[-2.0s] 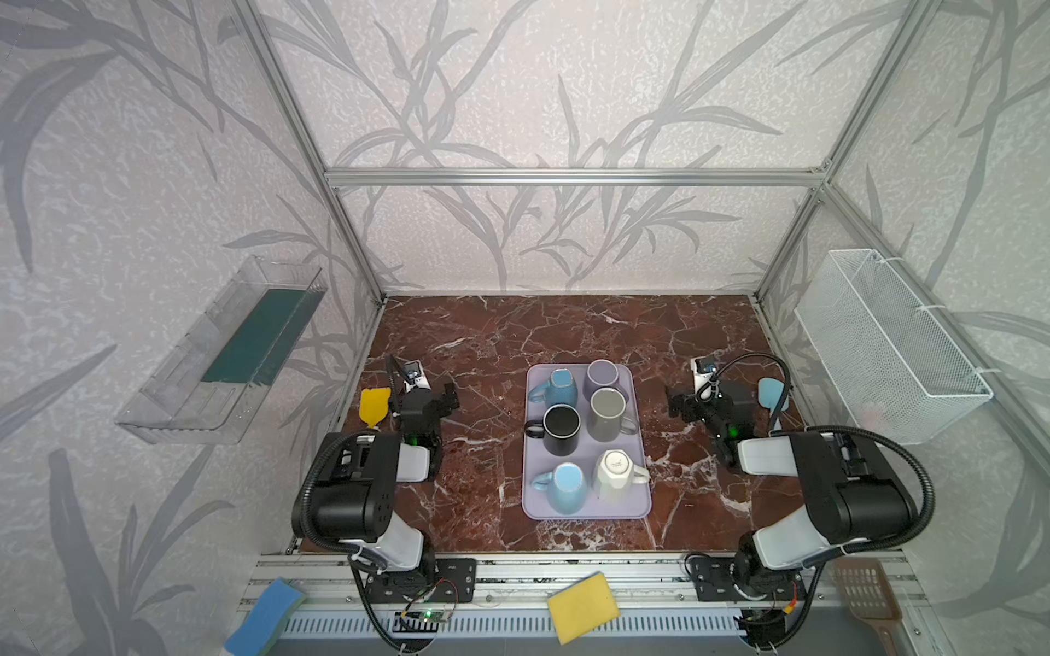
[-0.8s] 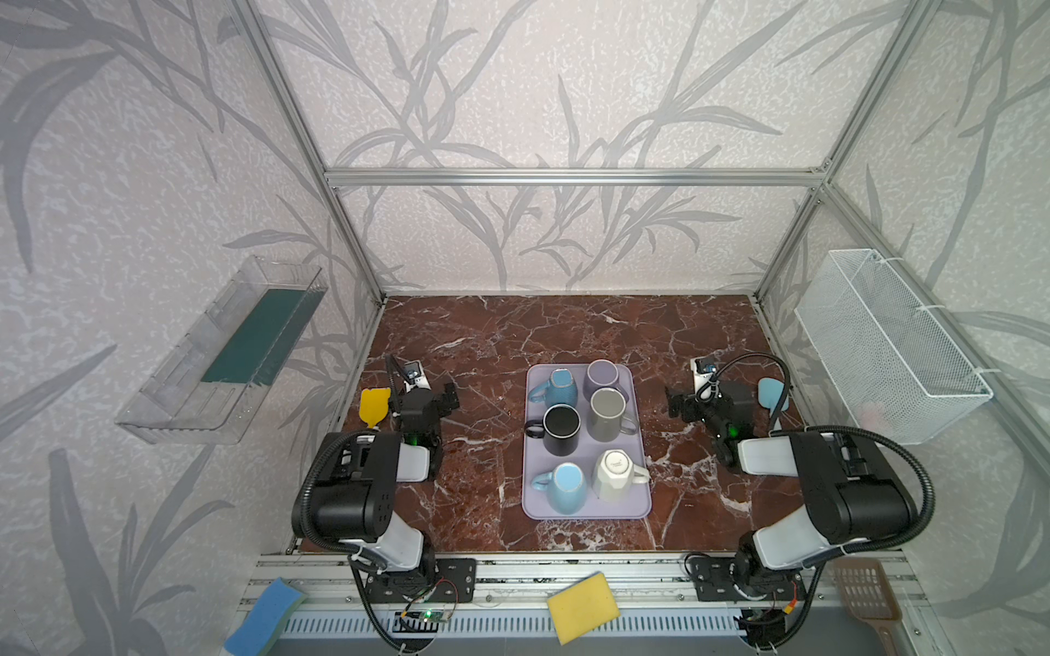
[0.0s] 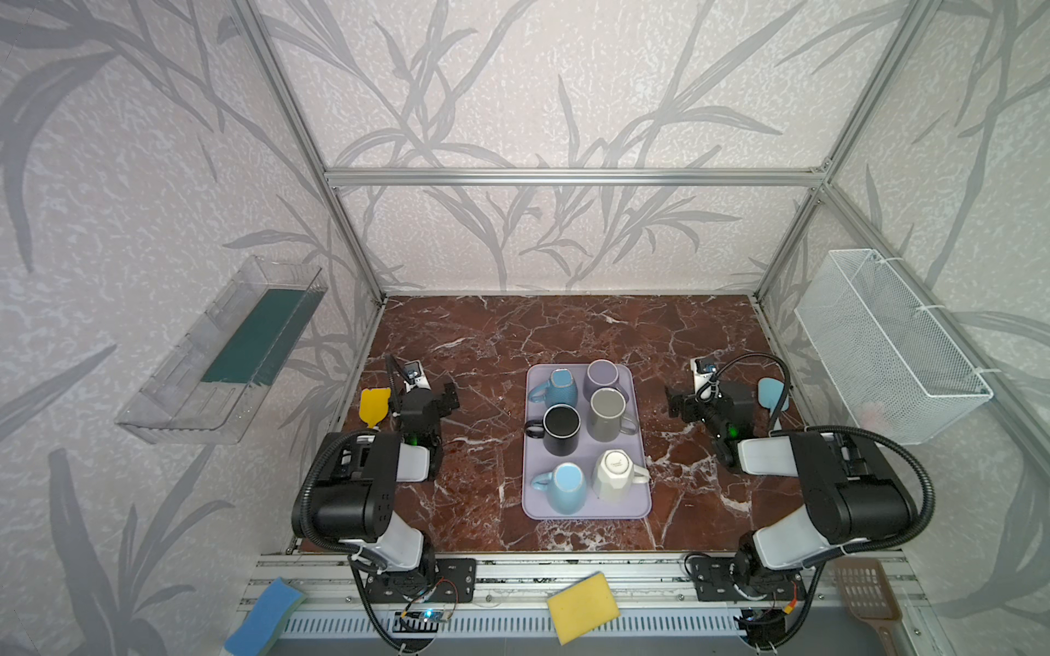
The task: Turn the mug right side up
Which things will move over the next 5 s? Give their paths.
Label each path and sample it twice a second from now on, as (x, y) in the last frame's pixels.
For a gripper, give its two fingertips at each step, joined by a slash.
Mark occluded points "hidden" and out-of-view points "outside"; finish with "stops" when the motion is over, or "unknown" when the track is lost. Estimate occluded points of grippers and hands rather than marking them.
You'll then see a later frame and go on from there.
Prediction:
robot's left gripper: (402, 389)/(442, 379) (402, 390)/(441, 379) (401, 387)/(441, 378) (400, 369)/(441, 358) (425, 349)/(466, 339) (442, 382)/(479, 370) (462, 418)/(496, 405) (470, 423)/(503, 411) stops
robot's right gripper: (666, 388)/(703, 381) (666, 388)/(703, 381) (666, 388)/(704, 381) (672, 356)/(710, 350) (682, 354)/(722, 352) (675, 385)/(710, 382) (637, 439)/(670, 424) (626, 463)/(656, 438) (627, 437)/(658, 411) (624, 421)/(648, 395) (621, 431)/(641, 406)

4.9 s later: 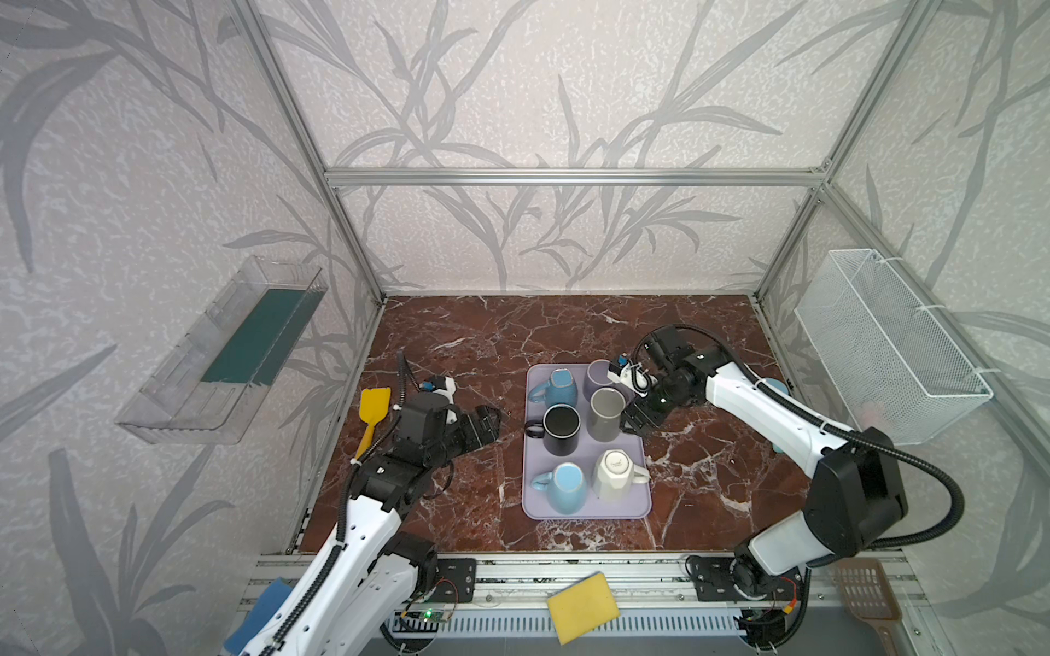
robot's right gripper: (622, 430)/(642, 404) (618, 436)/(637, 411) (621, 431)/(634, 413) (621, 429)/(631, 414) (623, 425)/(627, 419) (622, 428)/(626, 422) (622, 426)/(625, 420) (619, 417)/(623, 411) (618, 418)/(622, 413) (612, 413)/(616, 409) (611, 408)/(616, 405)

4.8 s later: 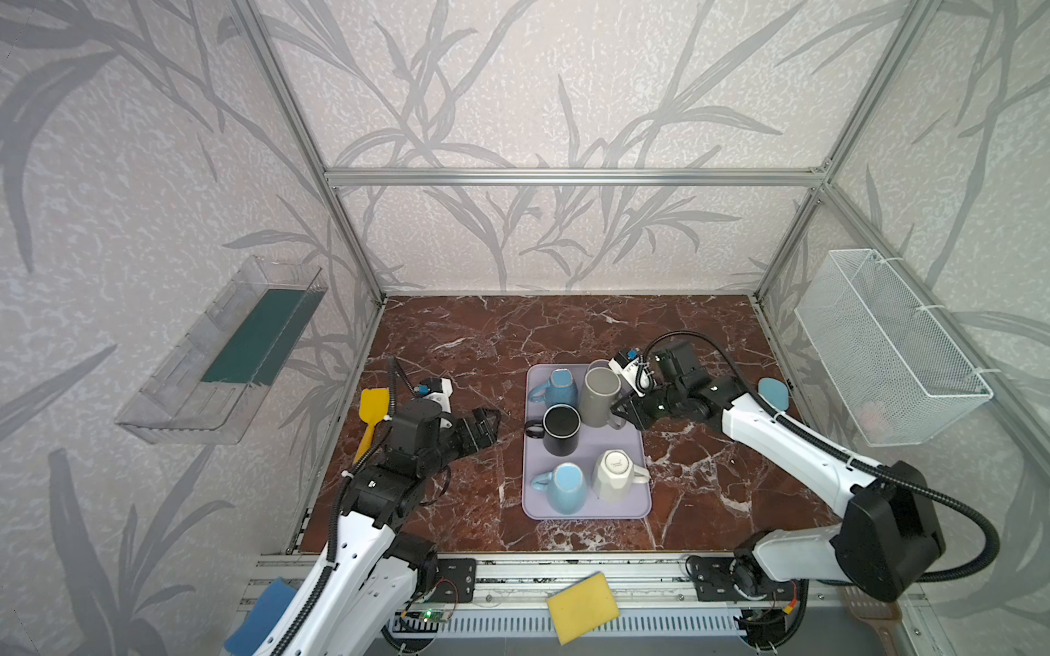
grey mug: (602, 397) (604, 404) (607, 412) (605, 414) (605, 413) (608, 412) (610, 405) (608, 388) (602, 362) (590, 339) (579, 327)
robot's left gripper: (467, 427)/(500, 415) (467, 426)/(500, 414) (467, 427)/(500, 415) (467, 427)/(500, 415) (467, 427)/(500, 415) (466, 427)/(500, 415) (466, 427)/(500, 415) (467, 427)/(500, 415) (478, 412)/(509, 401) (517, 377)/(541, 370) (552, 362)/(570, 359)
robot's right gripper: (612, 410)/(616, 407) (612, 410)/(617, 406) (615, 419)/(620, 416) (613, 425)/(618, 420) (614, 430)/(625, 421) (617, 433)/(626, 426) (621, 430)/(626, 426) (618, 407)/(623, 404) (608, 384)/(613, 382) (594, 364)/(597, 363) (584, 351)/(586, 350)

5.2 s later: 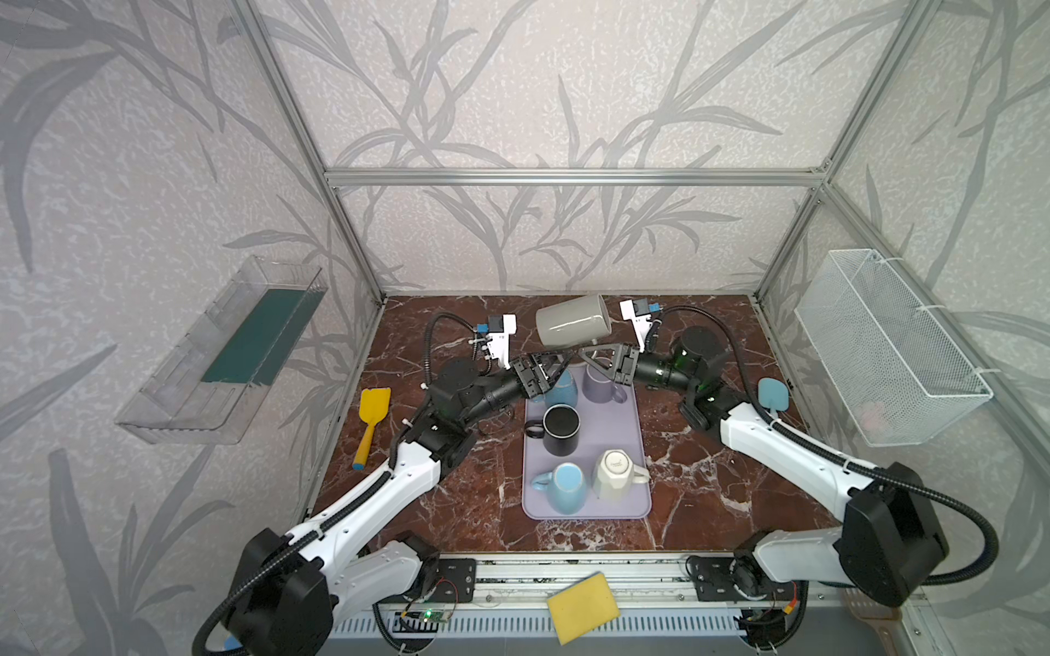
grey mug: (574, 325) (569, 320) (566, 317) (562, 319) (558, 323) (555, 329) (553, 335) (552, 341) (545, 349) (522, 346) (502, 349)
robot's left gripper: (557, 356)/(573, 353) (561, 347)/(570, 346) (563, 348)/(567, 348) (562, 348)/(564, 348) (561, 351)/(562, 351) (555, 357)/(557, 357) (554, 361)/(556, 361) (552, 367)/(554, 367) (546, 376)/(549, 375) (522, 369)/(525, 368) (499, 371)/(502, 370)
robot's right gripper: (578, 351)/(579, 351) (572, 344)/(572, 344) (571, 343)/(570, 342) (568, 346)/(568, 344) (562, 353)/(561, 352) (559, 358)/(558, 356) (558, 366)/(556, 360) (568, 374)/(572, 369) (588, 375)/(595, 370) (605, 375)/(612, 371) (612, 374)/(618, 370)

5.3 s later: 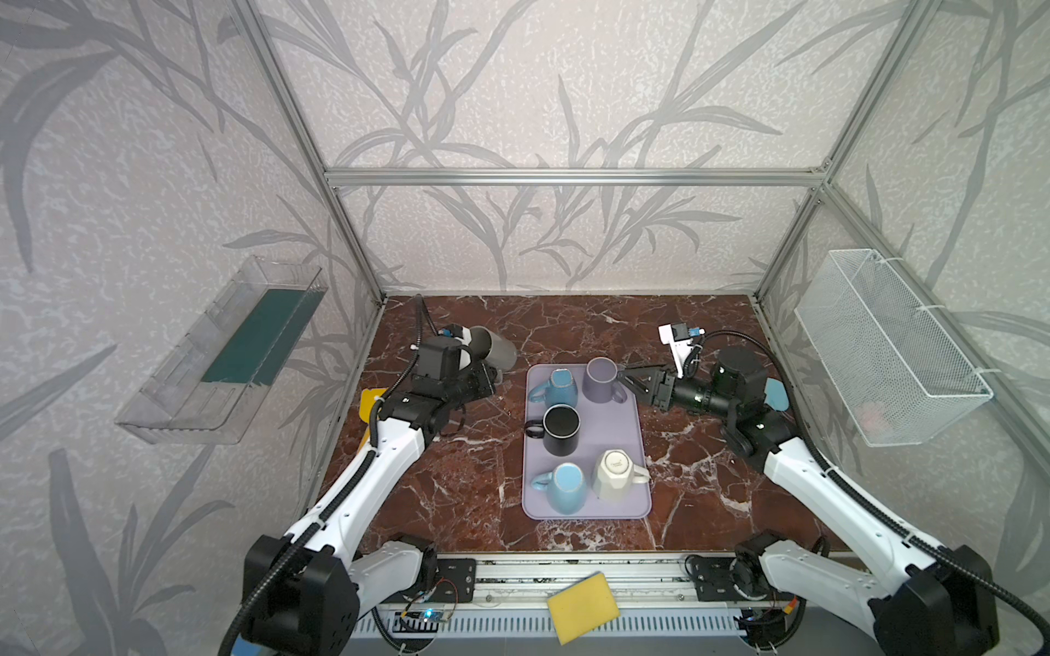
grey mug: (491, 351) (476, 348) (463, 344) (458, 334) stops
robot's left gripper: (490, 372)/(494, 371) (477, 370)/(481, 368) (461, 362)/(465, 361) (459, 350)/(463, 349) (459, 343)/(463, 342) (459, 345)/(463, 345) (459, 345)/(463, 344) (455, 340)/(466, 340) (447, 340)/(467, 339) (441, 339)/(463, 337) (468, 366)/(491, 364)
robot's right gripper: (618, 375)/(625, 372) (631, 382)/(640, 379) (639, 390)/(649, 387) (643, 393)/(654, 390) stops

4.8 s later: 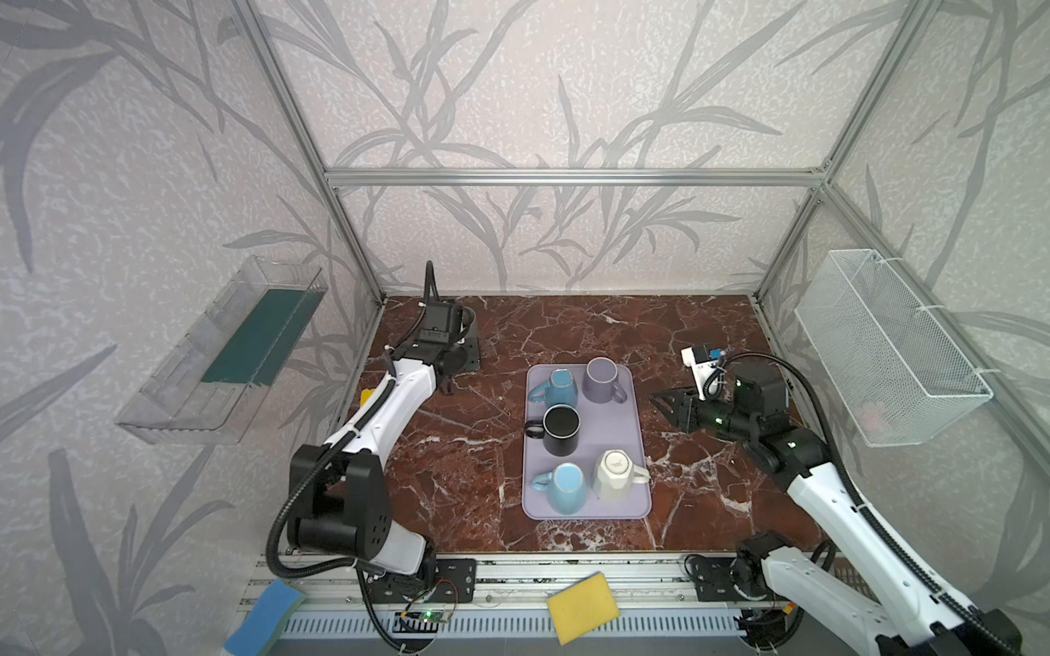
robot's left gripper: (455, 355)/(477, 353) (481, 386)/(502, 384) (493, 406)/(513, 404) (490, 414)/(510, 411) stops
robot's right gripper: (650, 396)/(660, 394) (642, 405)/(652, 402) (623, 407)/(637, 402) (616, 396)/(633, 388) (612, 399)/(627, 391) (610, 398)/(625, 389) stops

